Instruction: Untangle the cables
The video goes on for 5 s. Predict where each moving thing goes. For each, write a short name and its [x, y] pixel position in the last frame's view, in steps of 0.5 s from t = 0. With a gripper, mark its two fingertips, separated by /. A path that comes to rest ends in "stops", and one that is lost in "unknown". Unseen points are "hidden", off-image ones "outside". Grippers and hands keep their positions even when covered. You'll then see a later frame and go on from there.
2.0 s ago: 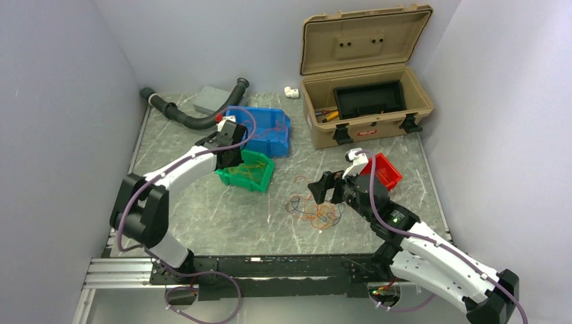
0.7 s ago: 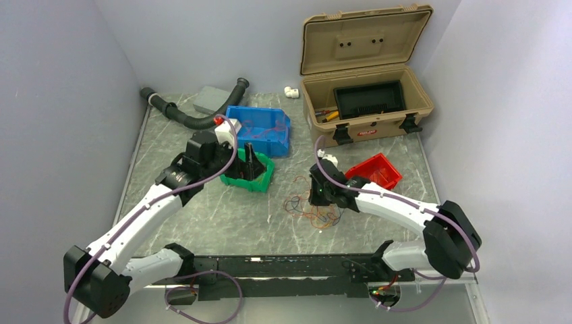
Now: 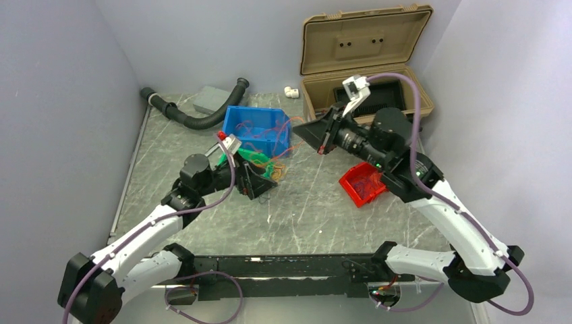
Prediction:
orange cable: [284, 143] [305, 127] [340, 117] [332, 116] [333, 117] [341, 125] [342, 130] [335, 128] [333, 126] [335, 125] [337, 124]
yellow cable: [275, 170] [303, 181] [324, 195] [324, 161] [318, 170] [327, 176] [328, 174] [322, 187] [321, 183] stops
dark purple cable: [267, 184] [296, 190] [321, 215] [325, 176] [315, 175] [318, 188] [323, 190] [316, 208] [317, 199] [320, 197] [321, 202]
robot's left gripper: [265, 171]/[277, 183] [287, 170]/[297, 175] [291, 212]/[299, 218] [285, 183]/[300, 204] [292, 155]/[311, 175] [307, 188]/[307, 188] [297, 187]/[307, 202] [304, 173]/[315, 190] [284, 153]/[299, 170] [314, 155]/[325, 171] [326, 178]/[326, 178]
robot's right gripper: [294, 127]/[294, 127] [305, 105]/[305, 105] [355, 66]/[356, 66] [349, 69]/[349, 69] [344, 75]/[345, 75] [355, 79]/[355, 79] [358, 81]/[358, 81] [352, 80]/[352, 80] stops

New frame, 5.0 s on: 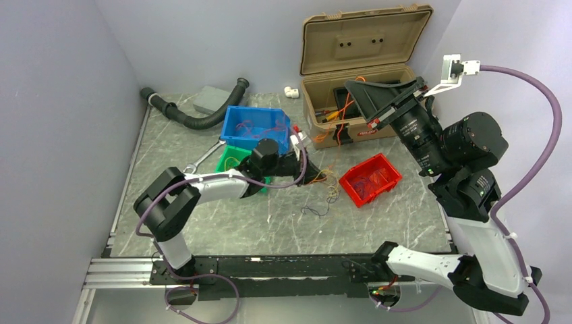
orange cable: [338, 124] [323, 126] [306, 134] [287, 176] [284, 203] [280, 208] [277, 209] [277, 209] [277, 208] [279, 195] [301, 138]
yellow cable: [326, 180] [302, 195] [281, 209] [270, 209] [266, 211] [266, 213] [265, 213] [265, 213] [265, 213] [260, 225] [278, 198]
dark purple cable: [322, 201] [303, 212] [285, 222] [275, 224] [274, 225] [273, 226] [273, 226] [273, 226] [273, 226] [270, 226] [279, 214]
robot's left gripper: [326, 177]/[326, 177] [294, 195]/[294, 195] [267, 203]/[267, 203] [259, 203]/[259, 203] [255, 206]/[255, 206] [255, 211]/[255, 211] [254, 211]/[254, 211] [255, 209]/[255, 209] [257, 211]/[257, 211] [248, 211]/[261, 216] [240, 203]/[258, 208]
robot's right gripper: [349, 80]/[349, 79] [363, 82]/[363, 82] [329, 83]/[329, 83] [311, 158]/[311, 157] [309, 185]/[334, 184] [295, 191]/[314, 203] [276, 195]/[290, 212] [288, 199]/[298, 216] [297, 198]/[297, 199] [306, 171]/[307, 171] [322, 114]/[322, 114]

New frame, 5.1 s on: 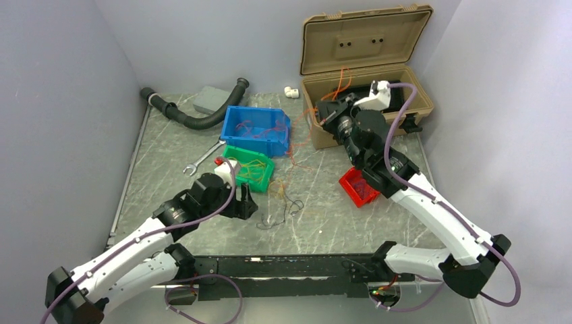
orange cable: [306, 125] [302, 100] [308, 90] [298, 82] [270, 85] [258, 109] [249, 122] stops
dark purple cable: [281, 211] [284, 200] stops
robot's left gripper: [237, 202]/[256, 206] [245, 177]/[266, 184] [284, 160]/[303, 170] [248, 176]/[269, 182] [220, 185]/[245, 187] [208, 187]/[234, 191] [206, 186]/[233, 190] [212, 188]/[238, 193] [242, 189]/[261, 195] [251, 183]/[265, 187] [253, 181]/[268, 184]
robot's right gripper: [319, 102]/[319, 102] [309, 77]/[309, 77] [320, 61]/[320, 61] [301, 56]/[301, 56] [272, 66]/[272, 66] [261, 104]/[261, 105] [251, 125]/[266, 128] [268, 142]/[286, 141] [285, 189]/[295, 186] [282, 192]/[287, 190] [283, 185]/[284, 185]

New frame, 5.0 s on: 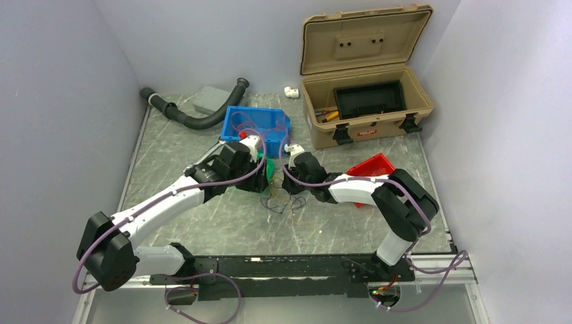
yellow cable: [285, 199] [287, 202] [289, 207] [285, 209] [272, 178] [217, 165] [206, 174] [211, 175] [215, 173] [223, 165] [230, 163]
dark purple cable: [283, 201] [286, 203] [292, 201] [303, 197] [343, 175] [376, 182] [382, 183] [376, 179] [366, 184] stops
robot's left gripper: [253, 181]/[268, 184] [264, 183]/[277, 186] [278, 186]/[289, 189] [290, 189]/[290, 189] [263, 169]/[263, 169] [205, 168]/[205, 168] [195, 175]/[195, 175] [200, 173]/[200, 173] [202, 171]/[202, 171] [210, 163]/[210, 163] [215, 160]/[215, 160]
robot's right gripper: [283, 185]/[284, 185] [289, 184]/[289, 184] [298, 188]/[298, 188] [322, 183]/[322, 183] [372, 170]/[372, 170] [400, 164]/[401, 164] [406, 160]/[406, 160] [412, 141]/[413, 141] [387, 157]/[387, 158] [385, 167]/[386, 167] [380, 179]/[380, 179]

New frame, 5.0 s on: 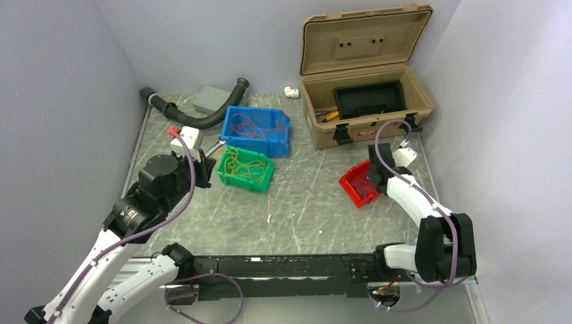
yellow cable: [230, 163] [231, 163] [237, 159] [246, 154] [247, 159] [248, 165] [247, 168] [244, 168] stops
robot's left gripper: [215, 159]/[215, 159] [218, 159]/[218, 159] [228, 155]/[228, 155] [242, 128]/[242, 128] [240, 133]/[240, 133] [235, 168]/[235, 168] [232, 162]/[253, 165] [213, 166]/[239, 169] [173, 161]/[200, 156] [168, 166]/[192, 162] [171, 158]/[197, 157]
robot's right gripper: [380, 179]/[380, 179] [388, 183]/[388, 183] [391, 164]/[396, 174] [381, 152]/[398, 169] [370, 151]/[387, 165] [367, 151]/[384, 165] [362, 151]/[382, 163] [346, 155]/[369, 158] [362, 153]/[387, 157] [371, 154]/[393, 159] [370, 153]/[394, 159]

